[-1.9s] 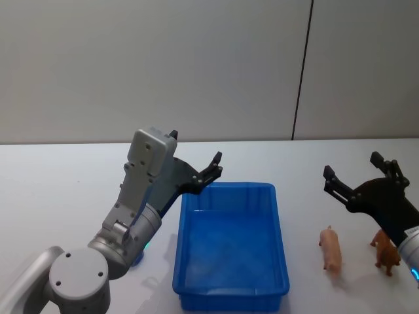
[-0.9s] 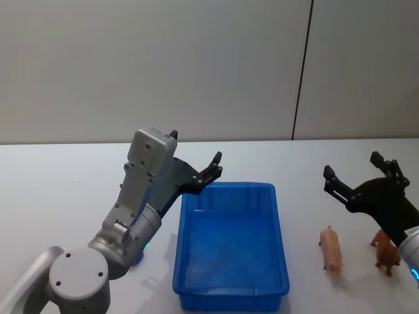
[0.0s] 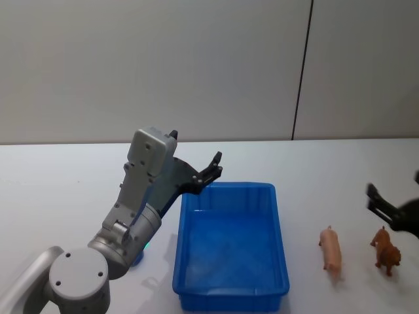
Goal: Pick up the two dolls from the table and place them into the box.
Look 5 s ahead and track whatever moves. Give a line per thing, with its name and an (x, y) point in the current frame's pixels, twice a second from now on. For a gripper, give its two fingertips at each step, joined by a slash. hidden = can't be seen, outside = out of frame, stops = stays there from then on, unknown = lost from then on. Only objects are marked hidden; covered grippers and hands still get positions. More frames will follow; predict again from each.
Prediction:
brown toy lion: (386, 251) (386, 251) (386, 251) (386, 251) (386, 251) (382, 245) (378, 232) (374, 217) (353, 197) (323, 175) (272, 184)
robot's right gripper: (371, 191)/(417, 179) (405, 231)/outside (391, 254)/outside (383, 269)/outside (366, 264)/(404, 245) (362, 254)/(390, 239) (365, 248)/(382, 240) (365, 236)/(382, 227) (349, 200)/(367, 190) (315, 185)/(332, 174) (259, 196)/(274, 183)

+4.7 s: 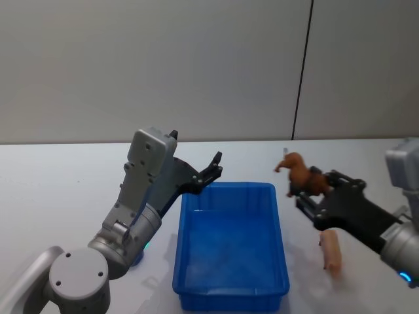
brown toy lion: (302, 176) (252, 190) (239, 195) (241, 245) (244, 277) stops
robot's right gripper: (295, 187)/(311, 175) (238, 202)/(253, 189) (231, 207)/(246, 195) (226, 217)/(245, 201) (221, 225)/(252, 198) (260, 217)/(293, 193) (324, 234)/(362, 214) (339, 239)/(378, 222) (332, 250)/(371, 236) (314, 256)/(351, 243) (311, 256)/(342, 246)

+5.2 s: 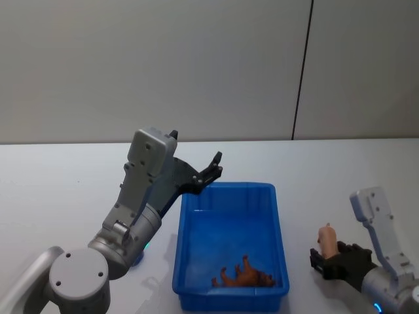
pink toy pig: (329, 248) (329, 233) (326, 215) (303, 187) (261, 200) (236, 236) (233, 233) stops
robot's left gripper: (176, 132)/(217, 153) (176, 132)/(218, 153) (176, 132)/(217, 153) (176, 132)/(218, 153) (176, 132)/(218, 153) (176, 132)/(218, 153) (176, 132)/(218, 153) (175, 133)/(217, 154) (156, 151)/(197, 169) (130, 188)/(171, 202) (126, 219)/(162, 231)
robot's right gripper: (313, 255)/(338, 247) (319, 249)/(333, 245) (319, 222)/(334, 217) (295, 195)/(309, 189) (254, 196)/(269, 188) (212, 215)/(238, 197) (226, 207)/(256, 187) (276, 194)/(309, 176) (334, 188)/(372, 174) (398, 187)/outside outside

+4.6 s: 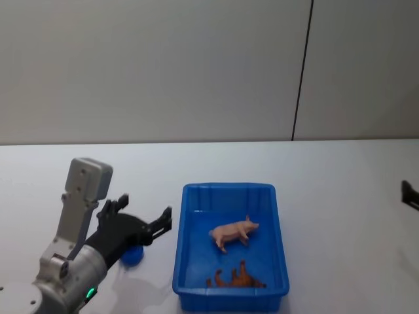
round blue toy: (131, 251) (131, 251) (131, 251) (131, 251) (131, 251) (131, 251) (131, 249) (132, 243) (138, 232) (159, 200) (187, 183)
robot's left gripper: (127, 197)/(167, 210) (125, 221)/(161, 232) (116, 225)/(151, 236) (114, 227)/(148, 236) (120, 234)/(153, 244) (119, 243)/(148, 251) (120, 246)/(145, 253) (124, 236)/(142, 244) (128, 229)/(144, 236) (153, 196)/(165, 203) (187, 176)/(195, 182)
robot's right gripper: (406, 187)/outside outside outside stops

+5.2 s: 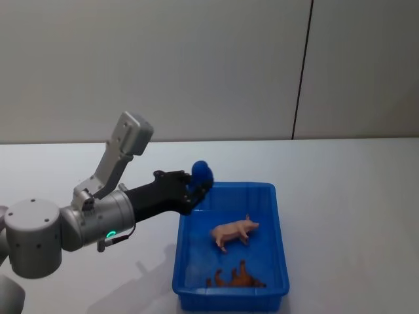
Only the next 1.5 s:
round blue toy: (201, 178) (247, 227) (257, 238) (257, 239)
robot's left gripper: (201, 175)/(208, 181) (226, 175)/(242, 195) (223, 167)/(245, 196) (202, 149)/(229, 175)
robot's right gripper: outside outside outside (413, 185)/outside

